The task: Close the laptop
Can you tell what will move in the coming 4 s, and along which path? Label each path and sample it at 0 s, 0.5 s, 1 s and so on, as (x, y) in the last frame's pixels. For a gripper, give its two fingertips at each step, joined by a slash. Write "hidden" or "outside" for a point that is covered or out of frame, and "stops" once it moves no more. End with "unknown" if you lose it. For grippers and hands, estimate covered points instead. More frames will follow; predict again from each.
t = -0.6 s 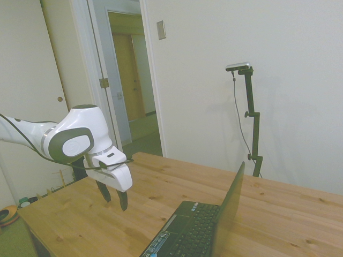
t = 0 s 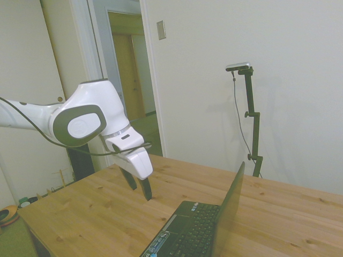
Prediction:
black laptop: (200, 229) (200, 229) (200, 229) (200, 229) (200, 229) (200, 229) (199, 228) (190, 224) (186, 231)
gripper: (149, 198)/(135, 189) (191, 175)/(174, 164) (241, 205)/(216, 183) (296, 234)/(260, 202) (283, 216)/(254, 194) (265, 211)/(252, 201) (237, 193)/(235, 192) (198, 191)/(198, 191) (186, 204)/(186, 204)

